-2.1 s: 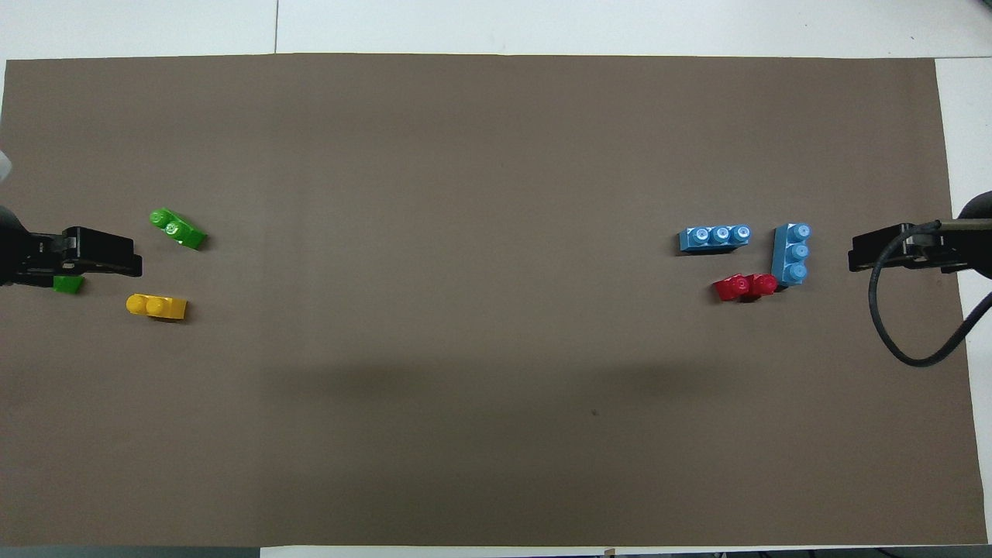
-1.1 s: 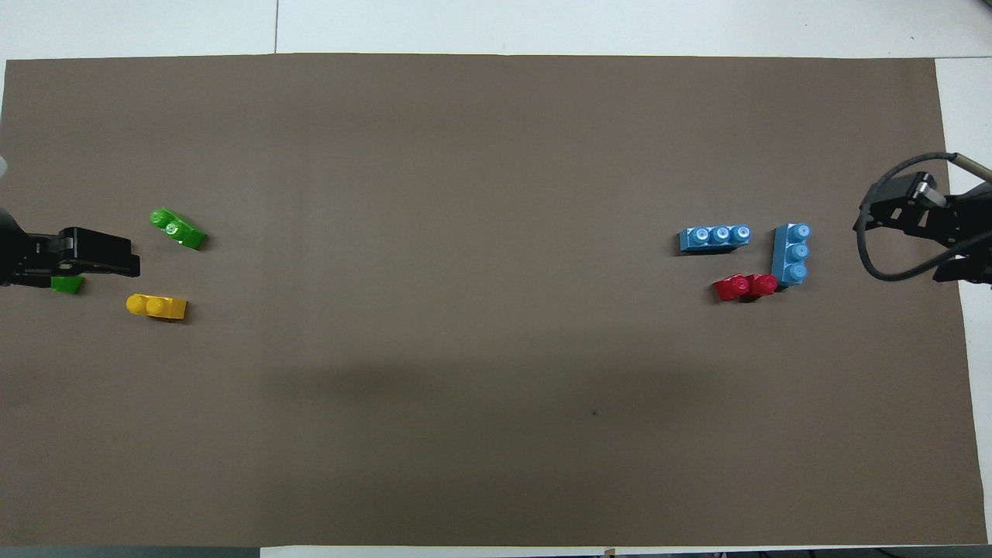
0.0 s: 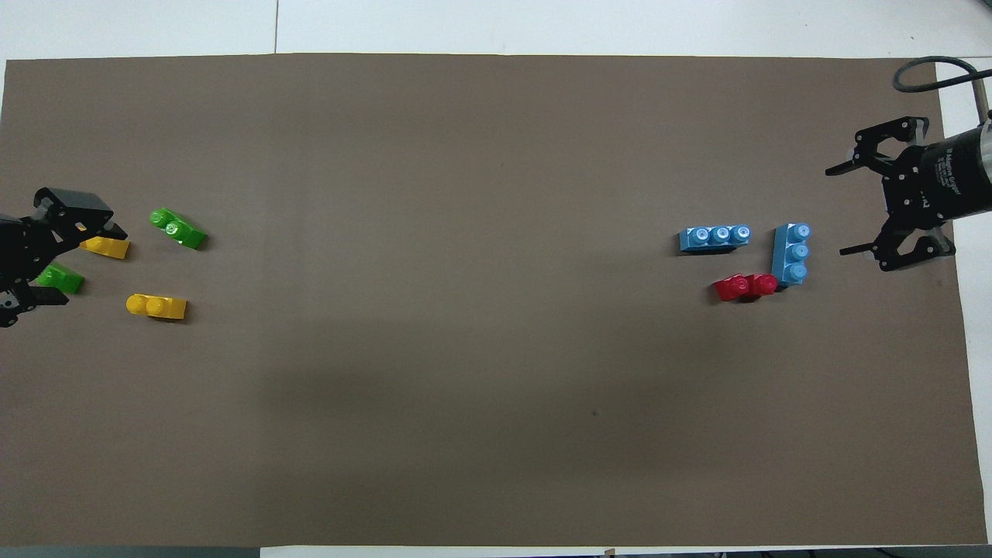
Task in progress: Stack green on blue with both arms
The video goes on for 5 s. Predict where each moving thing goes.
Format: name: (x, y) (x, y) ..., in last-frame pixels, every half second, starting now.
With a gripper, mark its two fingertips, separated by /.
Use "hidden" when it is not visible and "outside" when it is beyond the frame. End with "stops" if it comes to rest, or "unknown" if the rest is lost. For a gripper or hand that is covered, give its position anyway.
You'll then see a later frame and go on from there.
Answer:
robot's left gripper: (112, 232)/(58, 292) (128, 231)/(84, 290) (146, 226)/(108, 280) (151, 209)/(116, 260) (163, 186)/(130, 234) (166, 183)/(135, 229) (174, 190)/(145, 235) (182, 197)/(153, 241) (182, 197)/(153, 241) (180, 202)/(159, 235) (174, 205)/(161, 226)
robot's right gripper: (843, 246)/(830, 173) (794, 228)/(785, 164) (760, 244)/(749, 185) (757, 253)/(745, 196) (755, 258)/(745, 203) (746, 266)/(739, 211) (744, 263)/(740, 209) (738, 261)/(735, 208) (736, 259)/(735, 208) (725, 251)/(724, 216) (728, 250)/(727, 216)

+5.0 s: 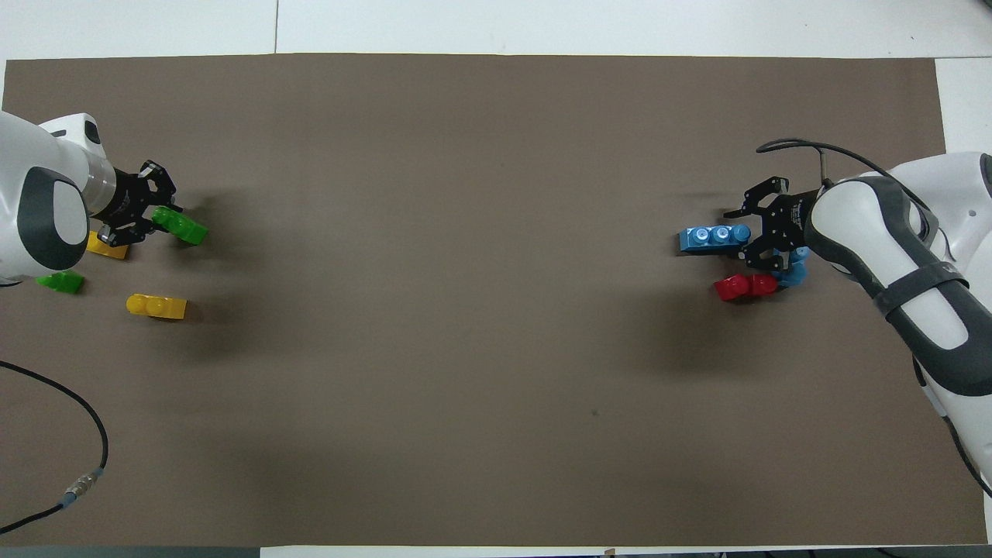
green brick: (180, 225) (175, 222) (167, 214) (190, 209) (234, 214) (290, 230) (363, 264) (418, 296) (441, 304) (451, 302) (451, 303)
blue brick: (715, 239) (711, 230) (696, 223) (611, 218) (505, 262) (459, 299) (463, 309) (473, 307) stops
robot's left gripper: (174, 206)/(161, 226) (173, 205)/(163, 222) (155, 197)/(144, 215) (185, 189)/(176, 210) (211, 200)/(205, 223) (272, 211)/(269, 235) (352, 252)/(351, 275) (399, 283)/(400, 306) (427, 296)/(429, 319) (433, 291)/(436, 313) (432, 291)/(435, 313)
robot's right gripper: (728, 250)/(727, 216) (722, 241)/(722, 221) (720, 232)/(718, 211) (629, 225)/(626, 201) (505, 264)/(503, 239) (474, 313)/(472, 290) (480, 316)/(479, 295) (491, 319)/(490, 298) stops

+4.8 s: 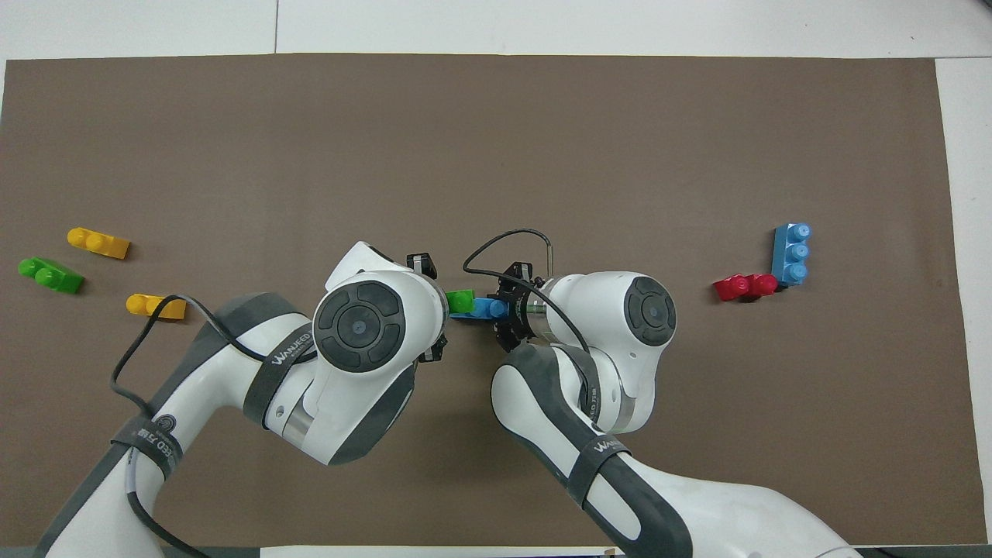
robot's left gripper: (433, 290)/(436, 312) (432, 293)/(434, 315) (441, 298)/(443, 319) (441, 298)/(443, 319) (445, 298)/(446, 318) (442, 289)/(444, 328) (423, 270)/(426, 328) (376, 245)/(375, 304) (332, 232)/(317, 289) (293, 227)/(262, 280) (240, 225)/(195, 273)
robot's right gripper: (491, 319)/(492, 298) (492, 320)/(492, 300) (489, 320)/(490, 300) (489, 320)/(489, 300) (488, 320)/(488, 300) (488, 320)/(488, 300) (490, 324)/(491, 298) (493, 323)/(493, 294) (519, 310)/(521, 277) (552, 301)/(553, 263) (613, 292)/(603, 237)

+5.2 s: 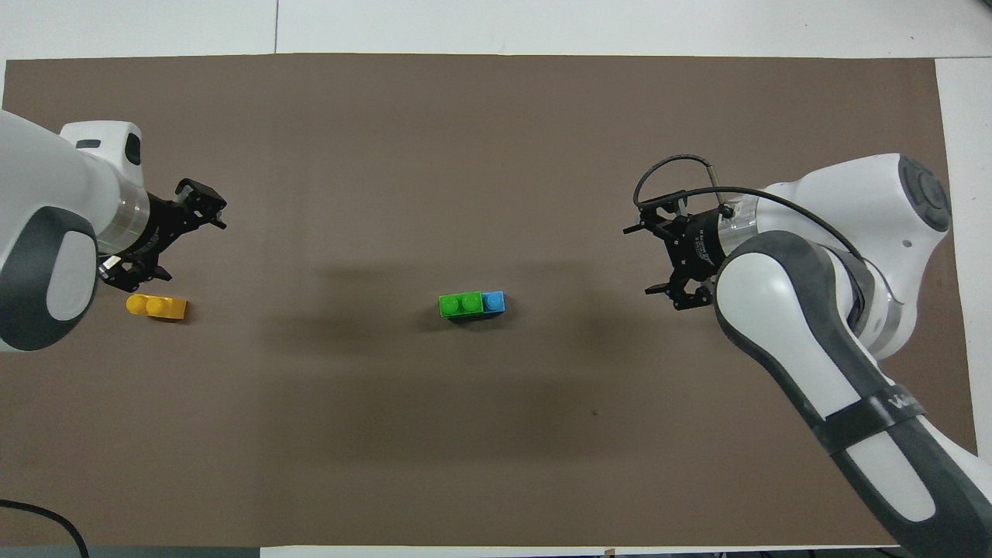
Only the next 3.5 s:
robot's left gripper: (213, 222)/(163, 269) (144, 211)/(86, 257) (107, 222)/(35, 256) (105, 244)/(23, 263) (113, 249)/(28, 259) (97, 245)/(7, 251) stops
robot's right gripper: (652, 286)/(631, 232) (721, 277)/(672, 233) (792, 269)/(727, 247) (872, 272)/(795, 273) (921, 258)/(840, 258) (926, 256)/(844, 256) (944, 256)/(859, 256) (942, 256)/(858, 256)

